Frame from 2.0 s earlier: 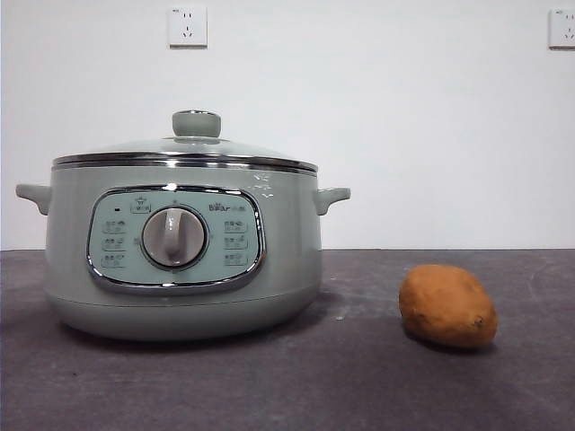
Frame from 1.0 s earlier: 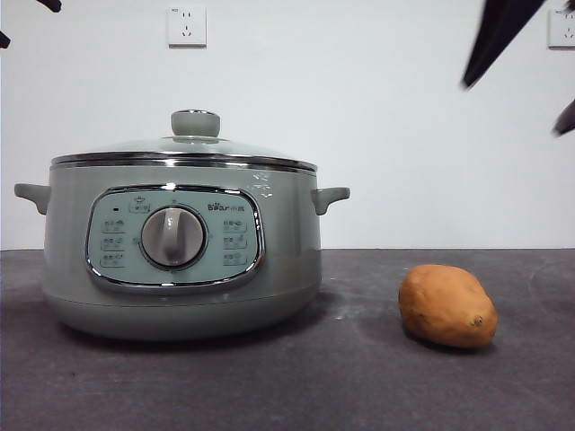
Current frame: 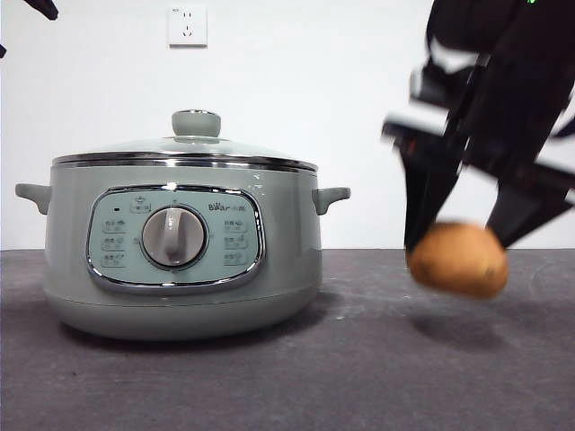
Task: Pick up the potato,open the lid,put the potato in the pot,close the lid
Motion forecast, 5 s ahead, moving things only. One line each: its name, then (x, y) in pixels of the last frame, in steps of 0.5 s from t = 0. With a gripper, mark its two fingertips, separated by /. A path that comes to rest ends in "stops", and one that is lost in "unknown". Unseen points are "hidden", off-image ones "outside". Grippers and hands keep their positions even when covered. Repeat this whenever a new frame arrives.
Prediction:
orange-brown potato: (457, 260) (514, 144) (526, 118) (502, 105) (354, 61) (204, 131) hidden hidden hidden hidden hidden
glass pot lid with knob: (185, 147) (185, 147) (185, 147) (183, 146) hidden hidden hidden hidden (122, 29) (182, 135) (184, 144)
left gripper: (4, 54)/(56, 17) (141, 77)/(187, 53) (182, 131)/(226, 122) (181, 130)/(220, 126) outside outside outside outside outside (181, 111)/(222, 109) (181, 127)/(220, 123)
right gripper: (408, 251)/(491, 251) (461, 135)/(554, 141) (472, 108)/(566, 115) (450, 92)/(539, 102) (317, 36)/(392, 72) (171, 132)/(236, 154) (171, 231)/(247, 246) (182, 106)/(254, 128) outside outside outside

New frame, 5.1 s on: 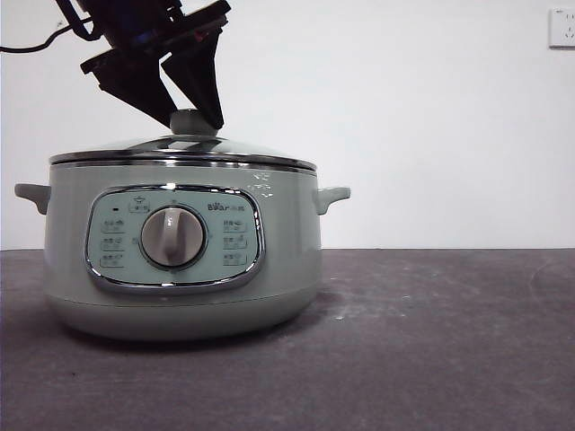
left gripper: (181, 131)/(220, 127) (181, 127)/(225, 122) outside (54, 22)/(60, 15) (43, 19)/(50, 12) outside outside outside outside outside outside
right gripper: outside outside outside (550, 48)/(573, 81) (558, 51)/(573, 85) (564, 54)/(573, 88) (564, 54)/(573, 88) (564, 54)/(573, 88) outside outside outside

